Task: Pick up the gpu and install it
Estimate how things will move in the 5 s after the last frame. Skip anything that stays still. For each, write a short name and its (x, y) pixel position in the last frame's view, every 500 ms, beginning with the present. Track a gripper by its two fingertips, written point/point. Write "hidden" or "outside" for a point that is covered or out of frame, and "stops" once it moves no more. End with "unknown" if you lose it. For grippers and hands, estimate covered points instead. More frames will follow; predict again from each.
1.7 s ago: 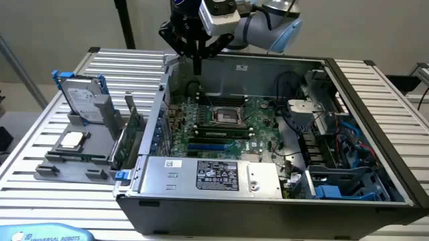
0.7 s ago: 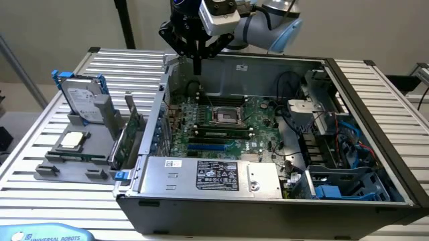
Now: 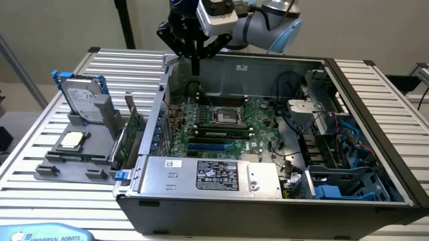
gripper: (196, 74)/(196, 74) (185, 76)/(185, 76) (173, 78)/(173, 78) (161, 80)/(161, 80) (149, 81)/(148, 81) (137, 81)/(136, 81) (125, 81)/(124, 81) (113, 82)/(113, 82) stops

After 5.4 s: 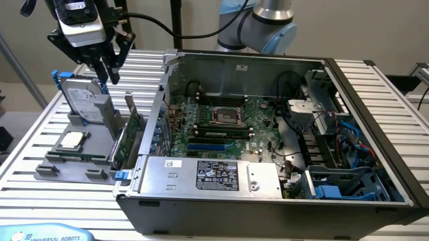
gripper: (115, 83)/(107, 82) (119, 83)/(102, 82) (120, 85)/(100, 84) (118, 89)/(99, 88) (118, 93)/(99, 91) (119, 96)/(100, 95) (120, 100)/(101, 98) (121, 103)/(102, 102) (122, 106)/(104, 105) (123, 110)/(106, 108) (125, 113)/(108, 111)

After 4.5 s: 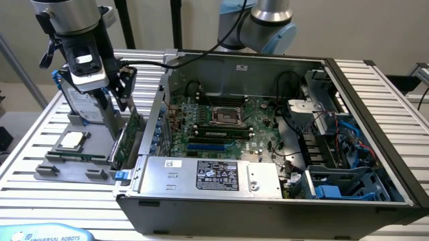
gripper: (123, 110)/(106, 108) (125, 113)/(108, 111) (126, 116)/(109, 114) (126, 119)/(109, 117) (127, 122)/(111, 121) (128, 125)/(112, 123) (129, 128)/(113, 127) (130, 131)/(114, 130) (131, 134)/(115, 133) stops

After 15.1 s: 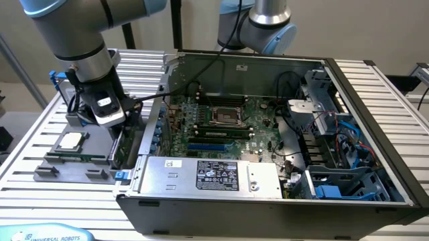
green graphics card: (124, 139) (122, 136) (121, 133) (119, 130) (117, 126) (115, 120) (114, 114) (115, 106) (117, 98) (121, 90) (128, 80)
gripper: (127, 136)/(120, 136) (126, 134)/(119, 134) (125, 131)/(118, 131) (124, 127)/(117, 127) (122, 121)/(114, 121) (120, 113)/(112, 114) (118, 106)/(110, 106) (119, 97)/(111, 97) (121, 88)/(112, 89) (126, 79)/(116, 79) (134, 69)/(124, 69)

